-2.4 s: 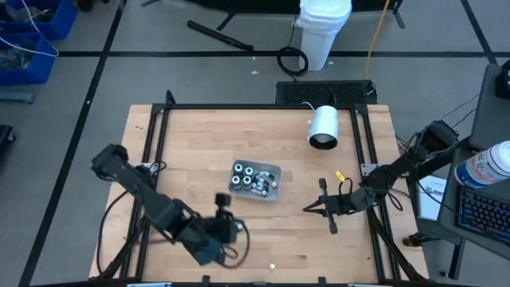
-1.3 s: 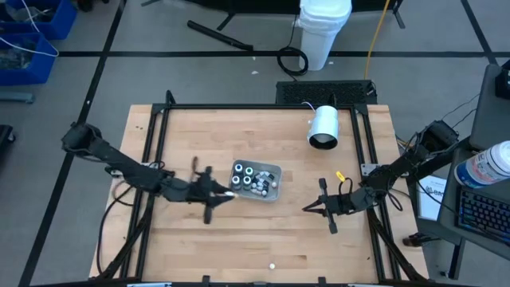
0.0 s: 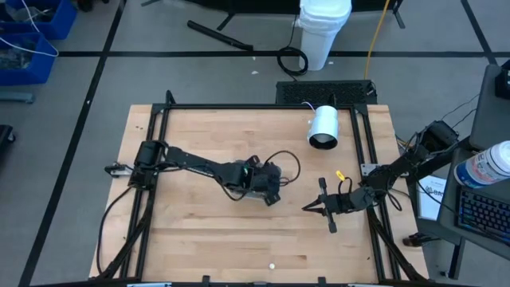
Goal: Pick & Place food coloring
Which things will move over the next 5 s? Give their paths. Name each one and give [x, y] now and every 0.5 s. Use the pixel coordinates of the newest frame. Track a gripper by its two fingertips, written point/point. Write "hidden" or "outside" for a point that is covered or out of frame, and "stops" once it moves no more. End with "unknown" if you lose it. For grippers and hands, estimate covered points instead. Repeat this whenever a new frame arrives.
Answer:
robot's left gripper: [273, 174]/[275, 178] [272, 174]/[273, 178] [271, 177]/[271, 181] [271, 177]/[269, 181] [269, 176]/[268, 180] [270, 177]/[269, 181] [271, 178]/[270, 182] [269, 175]/[268, 179] [270, 174]/[269, 180] [274, 171]/[272, 180] [235, 186]/[235, 187]

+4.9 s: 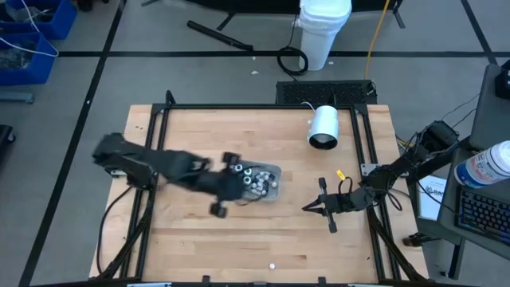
robot's left gripper: [246, 181]/[245, 186] [223, 192]/[223, 192] [218, 190]/[218, 190] [219, 186]/[219, 189] stops
robot's right gripper: [302, 209]/[302, 209] [302, 210]/[302, 210] [304, 219]/[304, 219] [302, 214]/[302, 214] [283, 249]/[283, 249] [270, 278]/[266, 268] [271, 271]/[267, 260] stops

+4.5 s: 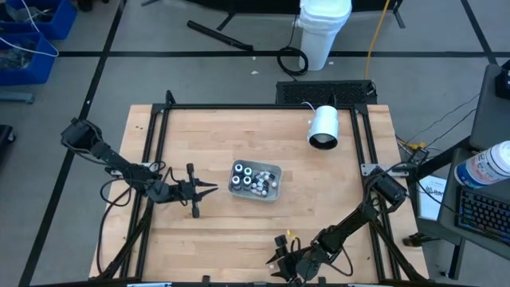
orange food coloring bottle: [272, 266] [272, 266] [271, 266] [264, 233] [261, 191] [262, 176] [260, 178] stops
robot's right gripper: [269, 275]/[266, 264] [270, 272]/[267, 264] [269, 269]/[268, 266] [260, 231]/[260, 227] [255, 175]/[256, 172] [257, 174]/[258, 172] [257, 175]/[258, 173] [258, 176]/[259, 174] [257, 177]/[259, 173] [257, 175]/[260, 169] [276, 193]/[276, 191]

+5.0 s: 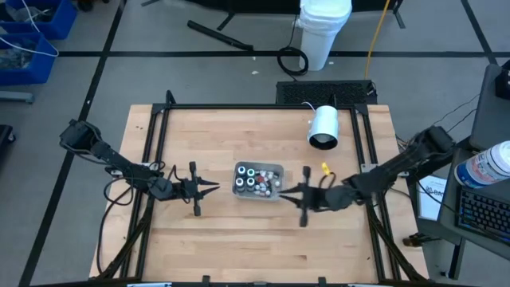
robot's left gripper: [221, 184]/[221, 187] [220, 187]/[220, 189] [218, 176]/[218, 177] [197, 179]/[197, 179] [190, 183]/[190, 183] [189, 183]/[189, 183] [197, 180]/[197, 180] [196, 182]/[196, 182] [198, 185]/[198, 185] [201, 187]/[201, 188] [201, 187]/[201, 188]
robot's right gripper: [276, 193]/[276, 191] [301, 190]/[301, 190] [307, 181]/[307, 181] [312, 177]/[312, 177] [317, 184]/[317, 184] [323, 175]/[323, 175] [319, 179]/[319, 179] [317, 178]/[317, 178] [316, 169]/[316, 168] stops

